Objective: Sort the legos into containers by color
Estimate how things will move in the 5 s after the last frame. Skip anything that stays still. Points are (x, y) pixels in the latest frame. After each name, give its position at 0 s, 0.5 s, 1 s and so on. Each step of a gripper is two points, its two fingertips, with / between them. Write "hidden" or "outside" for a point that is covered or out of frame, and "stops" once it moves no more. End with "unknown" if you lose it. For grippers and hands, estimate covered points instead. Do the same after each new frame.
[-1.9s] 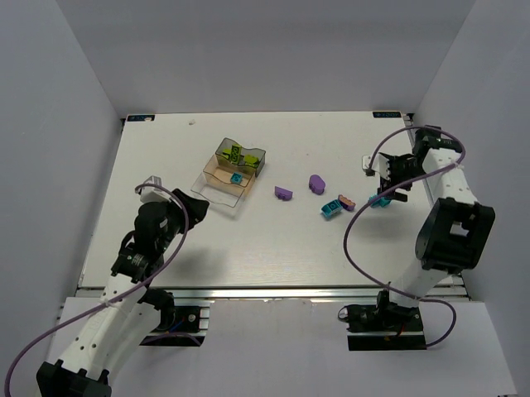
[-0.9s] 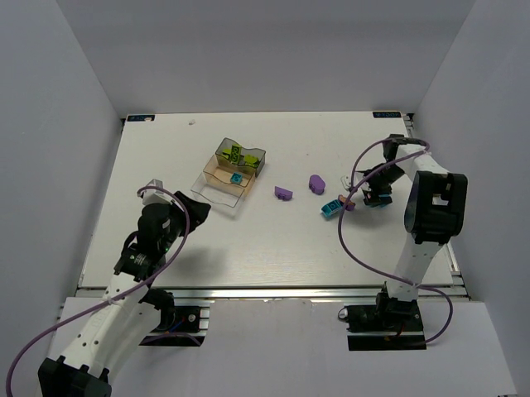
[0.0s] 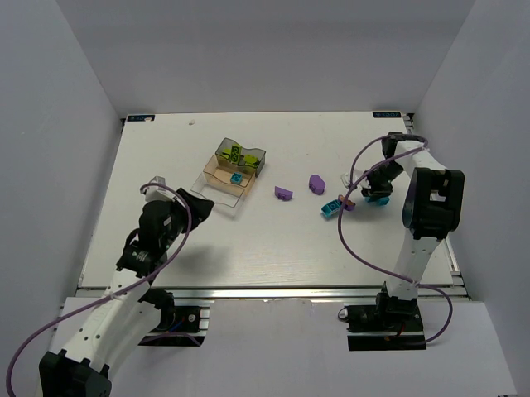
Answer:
large teal lego piece: (378, 198) (319, 157) (282, 156) (275, 163) (275, 167) (275, 169) (289, 165) (301, 165) (299, 168) (281, 164) (252, 164)
small square teal lego: (377, 202) (321, 166) (279, 163) (270, 170) (270, 173) (270, 174) hidden hidden (222, 175) stops
robot's left gripper: (200, 210)/(213, 202) (230, 202)/(242, 195) (259, 185)/(272, 180) (261, 183)/(276, 179) (266, 178)/(277, 176) (267, 179)/(274, 178) (251, 182)/(260, 180) (220, 169)/(228, 165) (219, 167)/(232, 161) (212, 159)/(230, 150) (187, 212)/(207, 198)
robot's right gripper: (371, 200)/(369, 194) (309, 156)/(313, 151) (273, 151)/(279, 149) (269, 157)/(274, 156) (268, 163)/(274, 161) (269, 164)/(275, 162) (290, 162)/(296, 159) (298, 160)/(304, 155) (295, 166)/(300, 160) (277, 162)/(281, 156) (237, 164)/(239, 158)

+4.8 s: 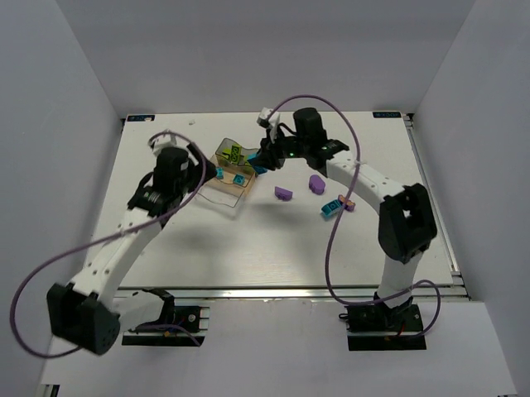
large teal lego piece: (258, 163) (244, 166) (238, 174) (237, 177) (237, 177) (237, 177) (237, 177) (237, 177) (237, 177) hidden hidden
purple lego with orange pattern: (346, 203) hidden hidden (346, 203) (346, 203) (346, 203) (347, 203) (343, 190) (295, 177) (237, 178) (222, 181)
robot's left gripper: (192, 178)/(213, 166) (186, 215)/(206, 200) (187, 213)/(207, 198) (192, 210)/(211, 196) (199, 207)/(218, 193) (199, 209)/(218, 196) (199, 209)/(218, 196) (199, 208)/(217, 196) (196, 195)/(206, 188) (189, 196)/(199, 188) (186, 201)/(198, 191)
robot's right gripper: (251, 162)/(254, 157) (228, 167)/(231, 162) (230, 171)/(237, 159) (260, 161)/(267, 150) (339, 184)/(353, 167) (352, 205)/(362, 191) (346, 209)/(355, 198) (347, 204)/(350, 200) (300, 175)/(301, 168) (228, 180)/(231, 175) (222, 186)/(226, 181)

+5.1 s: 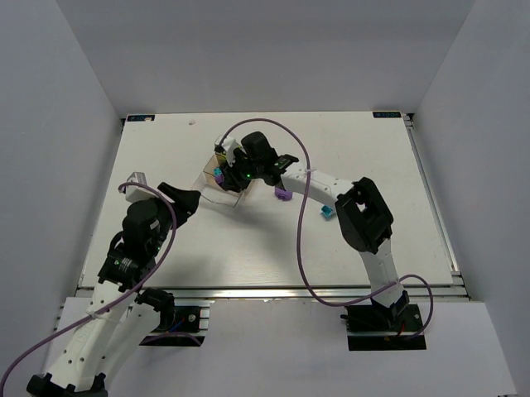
purple lego with orange pattern: (223, 181) (229, 201) hidden hidden hidden hidden hidden (229, 201) stops
long teal lego brick: (331, 208) (331, 208) (331, 208) (331, 208) hidden hidden hidden hidden hidden (224, 175) (225, 175)
robot's left gripper: (185, 201)/(198, 191) (199, 196)/(212, 187) (255, 199)/(271, 196) (314, 194)/(332, 204) (323, 200)/(340, 213) (327, 205)/(333, 211) (316, 184)/(325, 188) (242, 158)/(251, 157) (221, 169)/(230, 168) (212, 170)/(230, 169) (204, 168)/(219, 164)
robot's right gripper: (222, 187)/(226, 182) (221, 195)/(231, 176) (320, 148)/(331, 136) (375, 149)/(381, 145) (376, 150)/(385, 143) (375, 150)/(384, 143) (357, 162)/(357, 162) (340, 175)/(340, 175) (335, 178)/(335, 178) (330, 184)/(333, 180) (316, 189)/(331, 174)

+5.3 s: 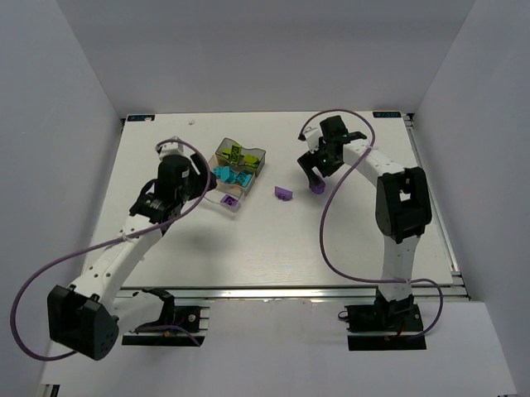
rounded purple lego: (317, 184) (318, 182) (309, 179) (275, 178) (225, 186) (209, 189) stops
robot's left gripper: (195, 183)/(214, 175) (192, 198)/(211, 189) (193, 201)/(212, 192) (192, 199)/(212, 189) (189, 200)/(209, 189) (189, 206)/(208, 194) stops
robot's right gripper: (312, 183)/(329, 170) (311, 184)/(325, 174) (311, 186)/(319, 180) (262, 185)/(264, 174) (221, 191)/(225, 182) (220, 195)/(228, 176) (252, 181)/(257, 159) (270, 176)/(280, 155) (281, 180)/(294, 162) (284, 192)/(296, 175) (283, 197)/(290, 185)

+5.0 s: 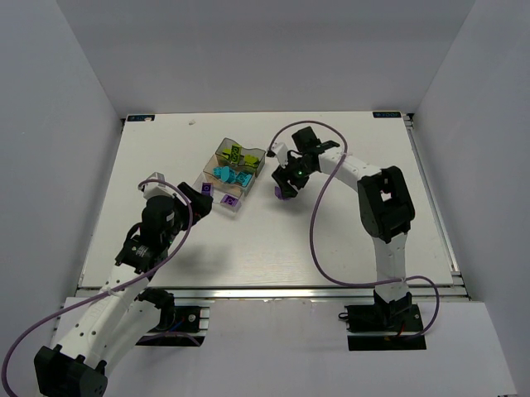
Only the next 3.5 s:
narrow purple lego brick: (283, 194) (272, 192) (247, 189) (225, 186) (228, 192) (229, 196) stops
robot's left gripper: (190, 210)/(210, 197) (190, 211)/(210, 198) (186, 212)/(207, 199) (182, 213)/(203, 199) (183, 214)/(203, 200) (187, 208)/(208, 196) (193, 200)/(214, 190) (194, 198)/(215, 189)
robot's right gripper: (283, 197)/(291, 184) (284, 198)/(286, 194) (244, 189)/(246, 183) (226, 195)/(229, 187) (230, 192)/(238, 170) (295, 152)/(315, 139) (325, 175)/(349, 165) (328, 175)/(353, 165)

